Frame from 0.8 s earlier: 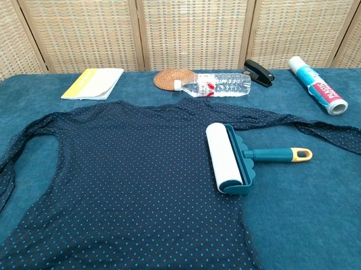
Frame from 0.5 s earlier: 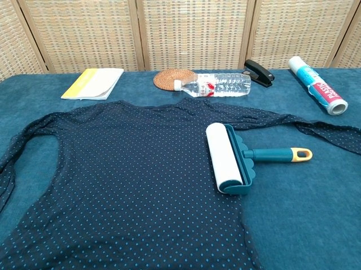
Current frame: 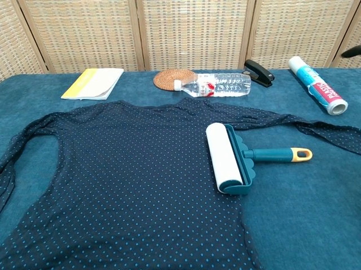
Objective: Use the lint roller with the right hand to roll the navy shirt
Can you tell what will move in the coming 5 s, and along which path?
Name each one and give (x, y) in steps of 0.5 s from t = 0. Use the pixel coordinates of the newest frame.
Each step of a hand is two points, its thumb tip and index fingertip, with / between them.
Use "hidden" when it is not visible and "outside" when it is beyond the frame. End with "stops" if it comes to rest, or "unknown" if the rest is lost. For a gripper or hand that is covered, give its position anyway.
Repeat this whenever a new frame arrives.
teal lint roller: (243, 157) (243, 157) (243, 157) (243, 157) (235, 149) (231, 141) (220, 148) (189, 173) (156, 200) (170, 187) (215, 157)
five-fingered robot hand: (360, 90)/(342, 55) (298, 150)/(276, 119) (281, 161)/(266, 137) (272, 166)/(261, 147) (264, 154)/(254, 138) (260, 131)/(249, 120) (249, 132)/(236, 123) (220, 153)/(205, 146) (190, 179)/(174, 171) (198, 165)/(183, 158) (241, 137)/(226, 131)

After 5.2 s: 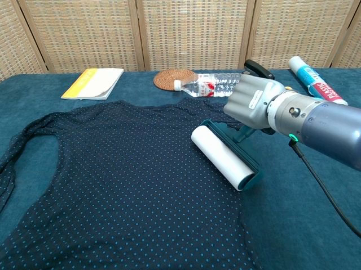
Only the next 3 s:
teal lint roller: (233, 147) (195, 171) (160, 194) (161, 197) (217, 156) (238, 148) (238, 152)
five-fingered robot hand: (261, 129)/(246, 123) (221, 150)/(206, 145) (185, 173)/(169, 167) (186, 174)/(170, 169) (245, 136)/(231, 131) (273, 124)/(256, 110) (298, 114)/(271, 78)

